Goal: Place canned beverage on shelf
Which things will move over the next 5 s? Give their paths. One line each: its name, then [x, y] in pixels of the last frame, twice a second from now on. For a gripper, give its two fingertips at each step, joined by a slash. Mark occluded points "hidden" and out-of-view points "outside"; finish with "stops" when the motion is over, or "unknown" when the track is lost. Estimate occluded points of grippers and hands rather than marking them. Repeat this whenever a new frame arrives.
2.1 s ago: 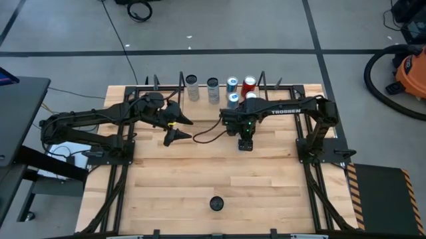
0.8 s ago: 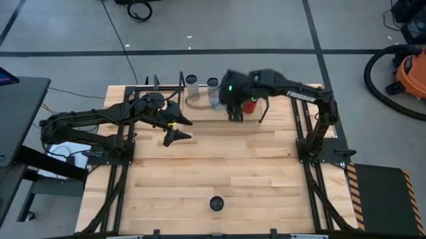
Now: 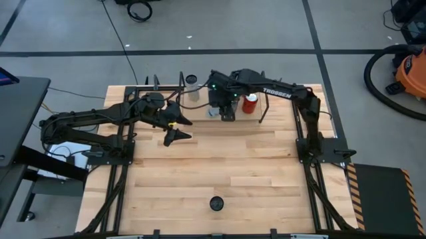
robot's left gripper: [192, 125]/[192, 137] [192, 122]/[193, 134] [192, 122]/[193, 134] [192, 122]/[192, 134] [192, 122]/[192, 134] [192, 122]/[192, 134] [192, 122]/[192, 134] [192, 122]/[192, 134] [191, 123]/[191, 135] [191, 123]/[191, 135] [193, 133]/[190, 147]
robot's right gripper: [220, 113]/[219, 101] [219, 110]/[218, 99] [218, 110]/[218, 99] [220, 110]/[220, 99] [221, 111]/[220, 99] [218, 108]/[218, 96] [216, 109]/[216, 97] [214, 110]/[214, 98] [212, 106]/[213, 94] [221, 106]/[222, 93] [232, 99]/[237, 89]

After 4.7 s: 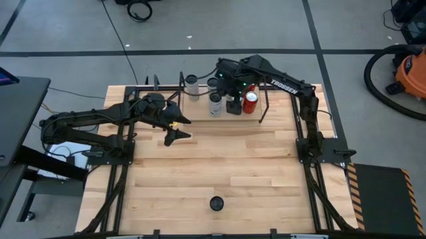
robot's left gripper: [191, 123]/[191, 136] [194, 139]/[192, 153] [198, 143]/[195, 158] [198, 143]/[195, 157] [198, 143]/[195, 157] [198, 143]/[196, 157] [199, 143]/[197, 157] [205, 157]/[202, 171] [211, 175]/[206, 190] [212, 179]/[208, 192] [217, 173]/[214, 187]
robot's right gripper: [228, 107]/[230, 94] [237, 98]/[242, 90] [239, 99]/[243, 92] [239, 100]/[244, 94] [235, 100]/[239, 94] [232, 97]/[237, 91] [230, 97]/[234, 90] [232, 99]/[235, 91] stops

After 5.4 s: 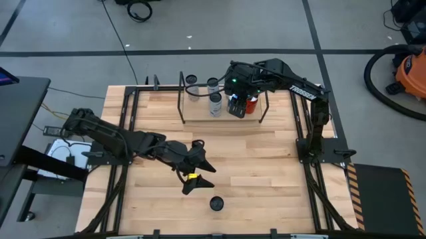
white can with black top: [216, 203] [216, 203] [216, 203] [216, 204] [216, 201] [216, 194] [216, 183] [216, 173] [216, 173] [217, 176] [217, 177]
robot's left gripper: [215, 172]/[214, 186] [218, 183]/[219, 197] [217, 192]/[217, 206] [216, 195]/[216, 210] [216, 193]/[217, 208] [215, 183]/[216, 195] [215, 169]/[216, 180] [216, 162]/[217, 172] [214, 164]/[216, 175] [216, 169]/[215, 181] [217, 167]/[217, 179]
robot's right gripper: [231, 103]/[234, 94] [231, 103]/[234, 94] [231, 103]/[234, 94] [233, 107]/[236, 98] [234, 100]/[237, 92] [233, 103]/[236, 94] [236, 101]/[240, 93] [240, 100]/[243, 92] stops

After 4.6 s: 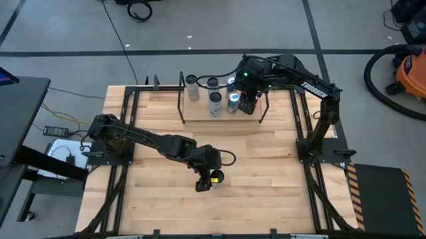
white can with black top: [217, 177] [217, 177] [217, 177] hidden hidden hidden [196, 135] [193, 124] [191, 111] [192, 104] [194, 103]
robot's left gripper: [216, 170]/[216, 182] [220, 167]/[219, 179] [222, 169]/[220, 184] [221, 170]/[218, 184] [222, 170]/[220, 185] [215, 164]/[213, 176] [201, 134]/[199, 145] [194, 108]/[192, 118] [194, 105]/[191, 115] [194, 99]/[190, 108] [197, 99]/[193, 109]

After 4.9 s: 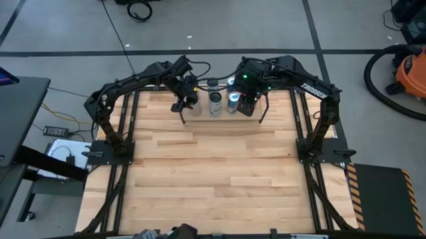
robot's left gripper: [196, 99]/[192, 109] [196, 97]/[193, 107] [196, 93]/[194, 105] [195, 89]/[193, 102] [196, 87]/[198, 100] [192, 89]/[197, 100] [192, 91]/[196, 101] [192, 93]/[192, 103] [191, 88]/[190, 99] [191, 93]/[190, 103] [193, 93]/[191, 103]

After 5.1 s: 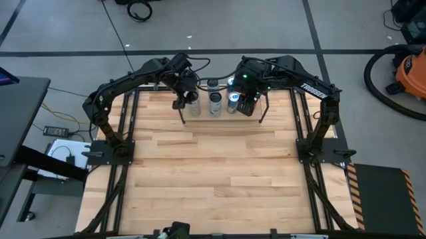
robot's left gripper: [192, 93]/[191, 103] [193, 92]/[191, 104] [196, 83]/[194, 96] [174, 95]/[165, 109] [154, 125]/[142, 139] [165, 133]/[157, 145] [173, 120]/[171, 133] [172, 117]/[174, 129] [170, 117]/[174, 128] [171, 120]/[175, 132] [171, 121]/[175, 133]
robot's right gripper: [238, 101]/[241, 93] [238, 101]/[241, 93] [246, 94]/[249, 85] [277, 85]/[279, 74] [269, 107]/[270, 97] [250, 132]/[250, 124] [250, 137]/[250, 128] [251, 138]/[252, 130] [253, 135]/[255, 127] [253, 141]/[254, 134] [253, 147]/[253, 139]

